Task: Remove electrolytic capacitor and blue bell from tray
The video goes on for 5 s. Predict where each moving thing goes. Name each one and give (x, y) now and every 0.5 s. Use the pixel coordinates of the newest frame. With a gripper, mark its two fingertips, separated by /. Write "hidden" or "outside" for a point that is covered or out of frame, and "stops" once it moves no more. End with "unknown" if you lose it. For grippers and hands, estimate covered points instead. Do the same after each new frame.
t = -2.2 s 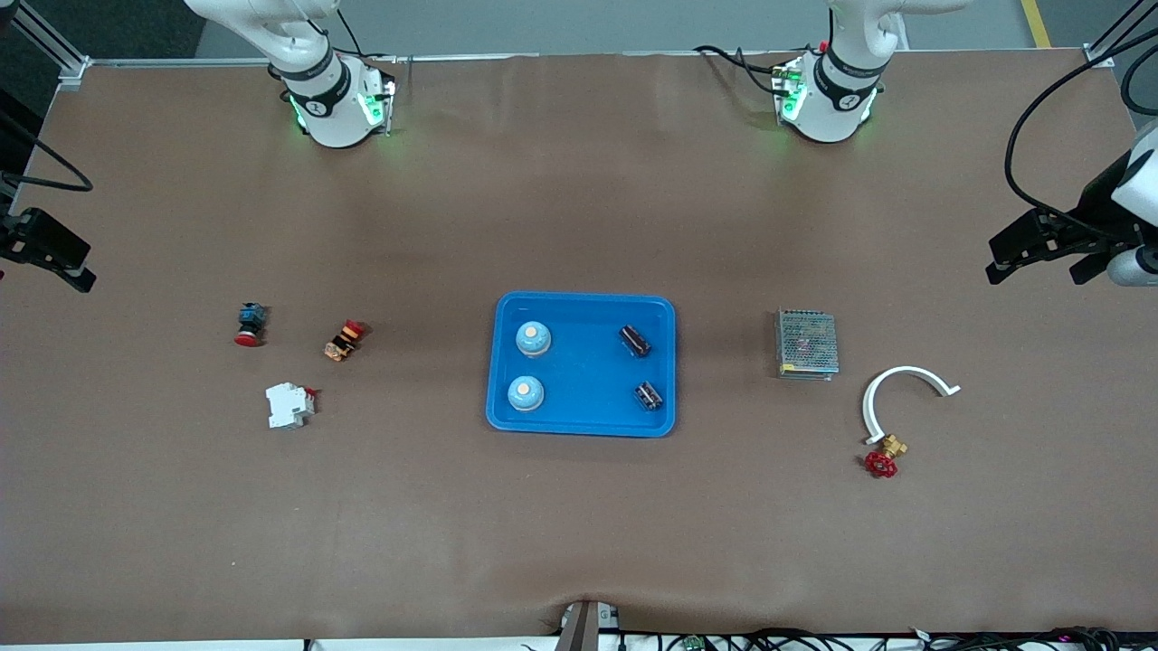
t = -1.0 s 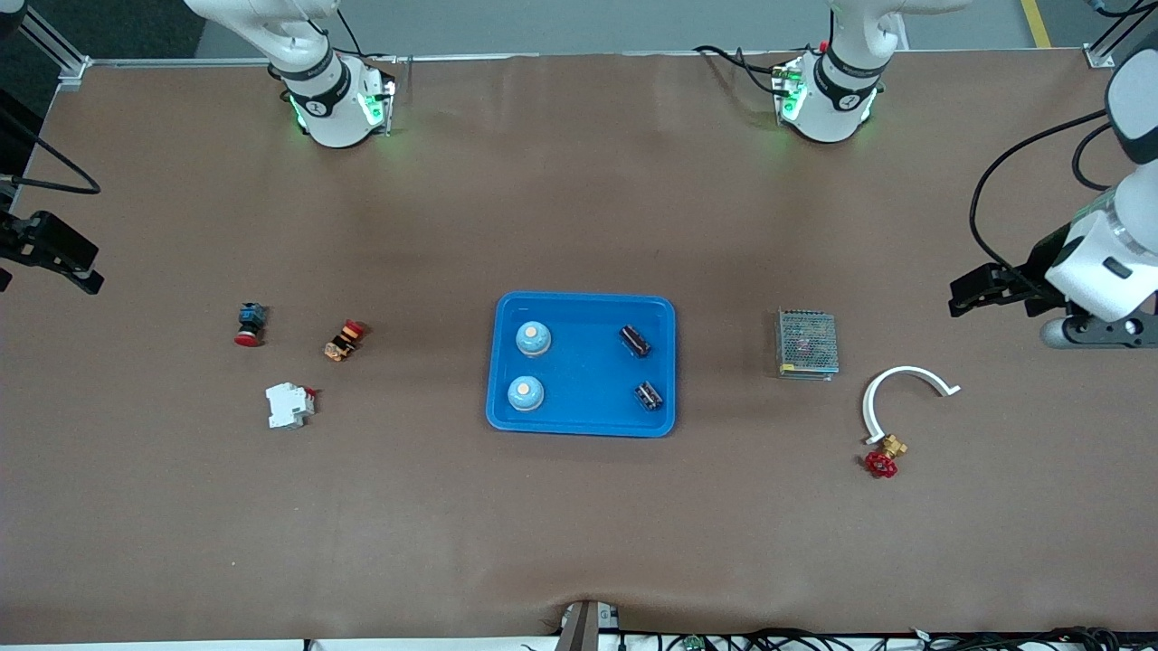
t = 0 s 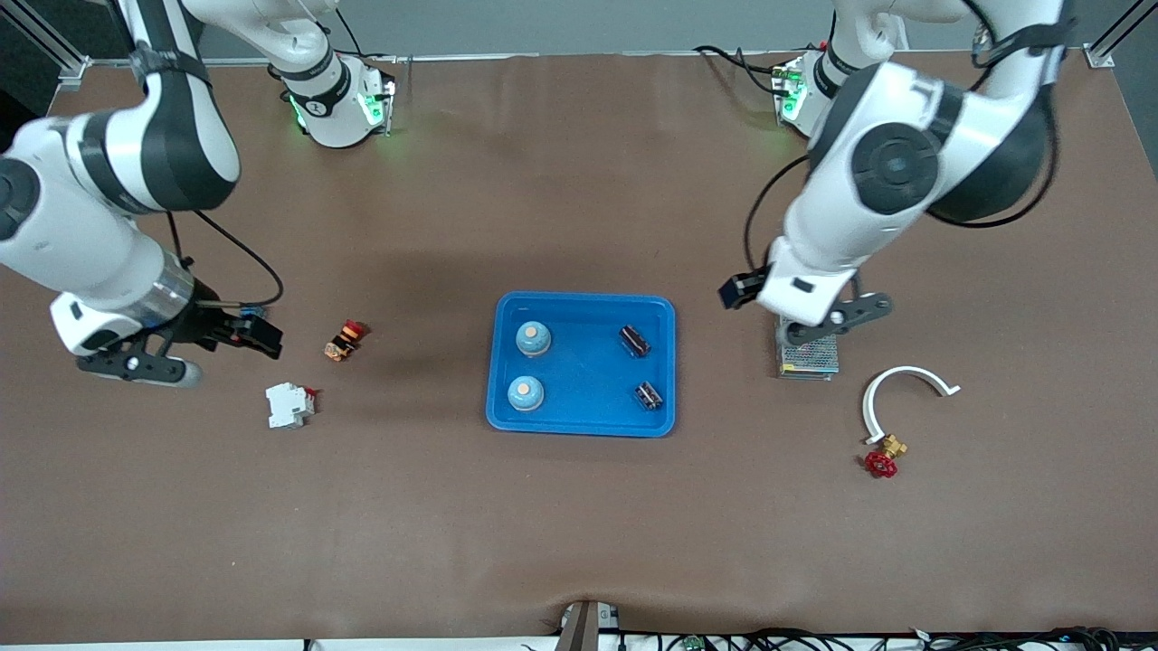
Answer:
robot's left gripper: (740, 304)/(798, 283) (668, 332)/(717, 307) (630, 348)/(672, 321) (657, 369)/(692, 333) (634, 370)/(664, 333) (612, 362)/(642, 328) (615, 365)/(645, 331) (617, 365)/(646, 331) (618, 366)/(648, 332) (622, 363)/(644, 337) (626, 359)/(637, 346)
robot's right gripper: (214, 345)/(273, 352) (305, 371)/(356, 384) (388, 369)/(438, 381) (444, 377)/(491, 393) (465, 383)/(509, 402) (491, 385)/(533, 407) (505, 383)/(546, 405) (507, 383)/(547, 404) (516, 390)/(544, 404) (499, 385)/(530, 398) (424, 414)/(460, 414)

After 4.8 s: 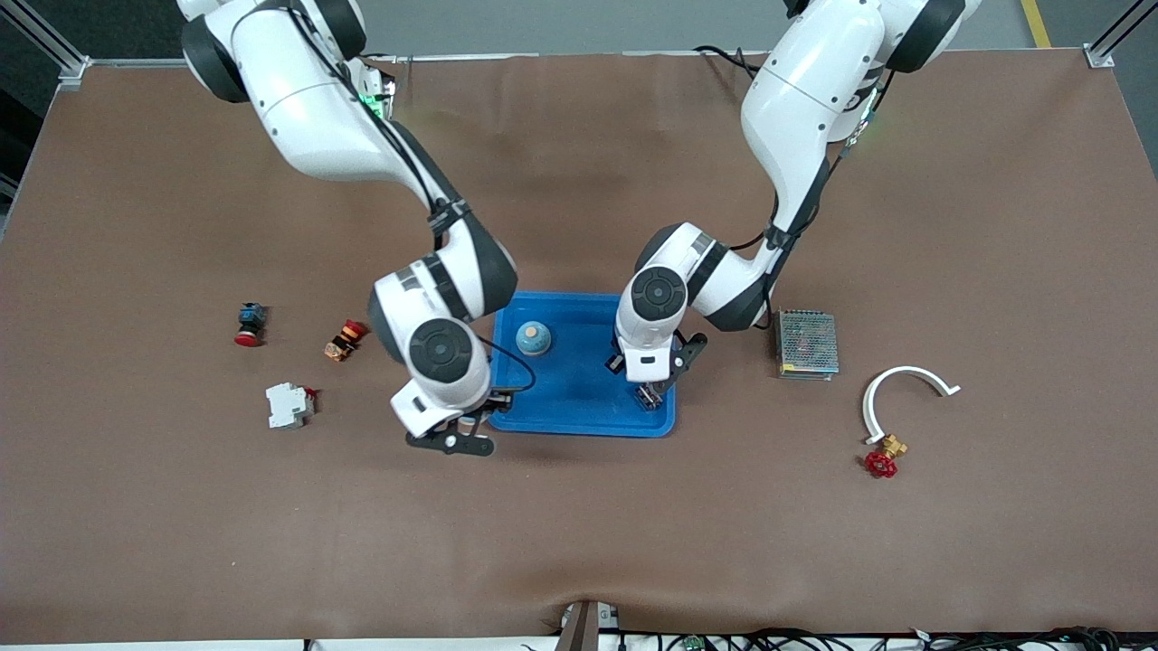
blue bell: hidden (410, 432) (355, 430) (347, 415) stops
black electrolytic capacitor: hidden hidden hidden (813, 382) (931, 402) (935, 434) (931, 441) stops
robot's left gripper: (625, 359)/(638, 345) (628, 362)/(639, 349) (664, 367)/(677, 353) (810, 397)/(828, 386) (928, 413)/(948, 407) (929, 446)/(948, 441) (923, 450)/(942, 446) (936, 449)/(954, 445) (928, 450)/(946, 446) (925, 456)/(959, 448) (949, 438)/(1004, 422)
robot's right gripper: (456, 402)/(490, 407) (387, 429)/(424, 425) (333, 428)/(367, 419) (327, 416)/(360, 408) (333, 413)/(365, 404) (334, 412)/(366, 405) (334, 415)/(366, 408) (333, 415)/(368, 407) (325, 416)/(372, 405) (336, 387)/(387, 387) (365, 360)/(415, 369)

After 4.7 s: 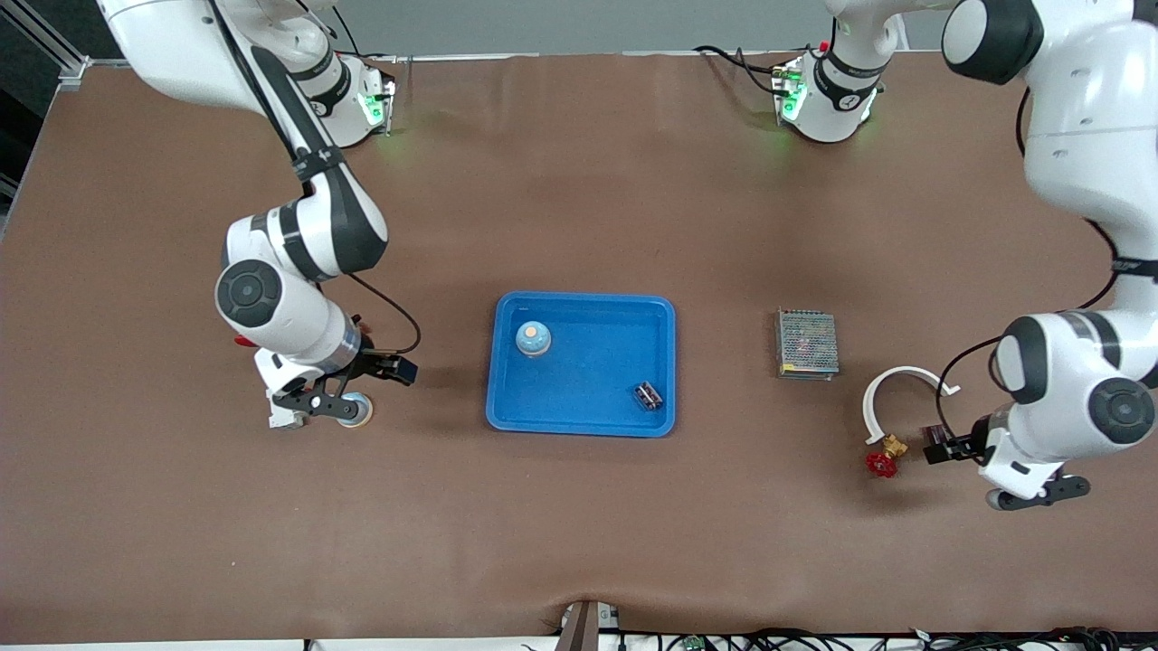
blue bell: (532, 338) (532, 338) (532, 338) (532, 338) (532, 338) (532, 338) (532, 338) (532, 338) (532, 338) (525, 345) (487, 366)
robot's left gripper: (934, 455)/(981, 444) (924, 431)/(978, 411) (798, 419)/(843, 387) (699, 400)/(738, 363) (659, 405)/(693, 368) (639, 414)/(671, 378) (636, 421)/(667, 386) (631, 420)/(660, 385) stops
robot's right gripper: (354, 373)/(405, 380) (377, 354)/(427, 364) (429, 336)/(479, 345) (478, 332)/(525, 340) (499, 331)/(544, 340) (512, 328)/(556, 337) (514, 329)/(558, 338) (515, 332)/(559, 341) (519, 336)/(556, 344) (525, 340)/(555, 347) (473, 360)/(508, 363)

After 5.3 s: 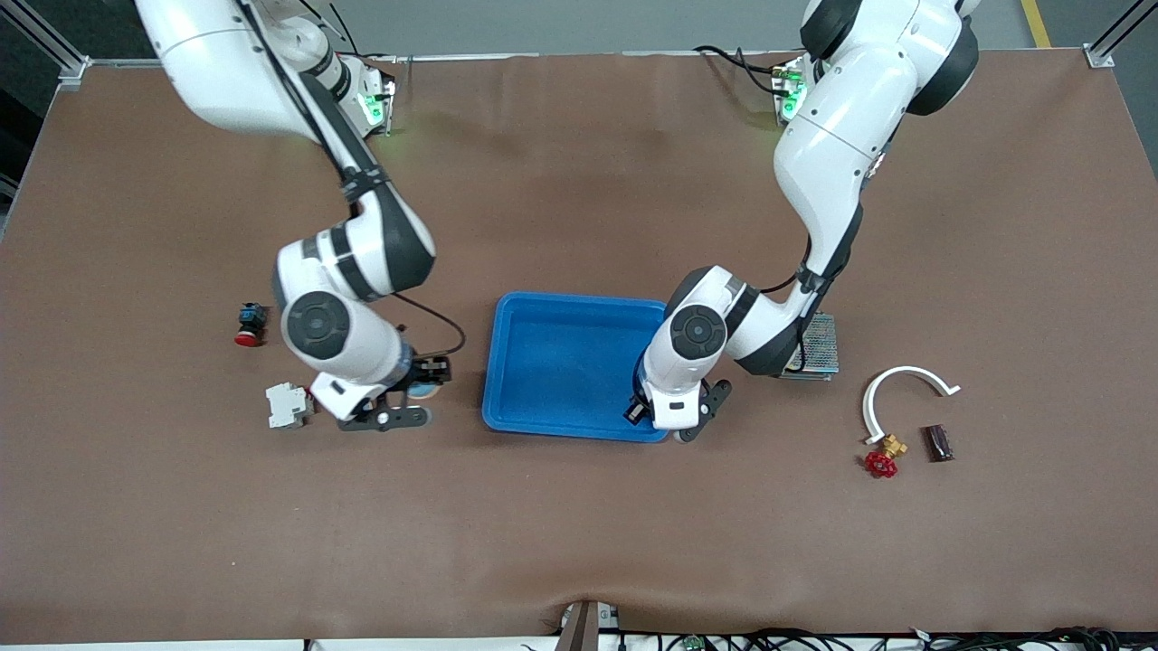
blue bell: (422, 383) (334, 403) (258, 403) (233, 398) stops
black electrolytic capacitor: hidden hidden (666, 407) (769, 399) (860, 379) (873, 361) (887, 343) (897, 336) stops
robot's left gripper: (639, 411)/(650, 399) (637, 419)/(648, 406) (662, 415)/(674, 401) (760, 404)/(776, 391) (855, 382)/(875, 374) (885, 363)/(903, 358) (879, 347)/(897, 344) (884, 338)/(901, 335) (894, 344)/(911, 341) (892, 347)/(908, 343) (888, 354)/(929, 346)
robot's right gripper: (402, 382)/(438, 379) (323, 399)/(358, 389) (245, 409)/(278, 395) (219, 402)/(250, 388) (216, 405)/(246, 392) (218, 408)/(248, 395) (212, 413)/(249, 397) (195, 425)/(240, 405) (210, 435)/(258, 420) (222, 423)/(273, 417) (206, 417)/(261, 415)

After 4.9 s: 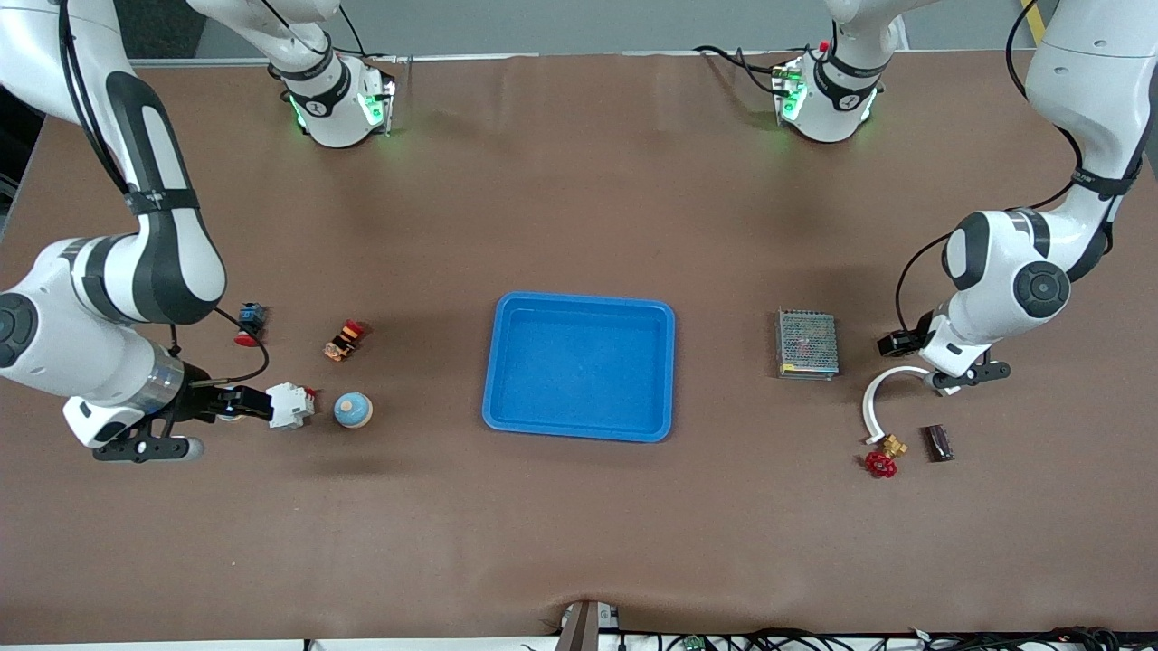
robot's left gripper: (887, 351)/(922, 344) (922, 354)/(969, 347) (973, 331)/(1026, 320) (1024, 328)/(1084, 317) (1037, 334)/(1106, 328) (1009, 329)/(1082, 330) (1016, 329)/(1090, 329) (1037, 323)/(1114, 321) (1017, 277)/(1102, 277) (1004, 238)/(1086, 237) (997, 257)/(1076, 256)
robot's right gripper: (216, 417)/(269, 415) (181, 409)/(240, 405) (167, 376)/(232, 370) (126, 330)/(197, 325) (115, 293)/(190, 292) (84, 271)/(162, 271) (74, 252)/(153, 254) (69, 250)/(149, 252) (64, 254)/(144, 255) stops

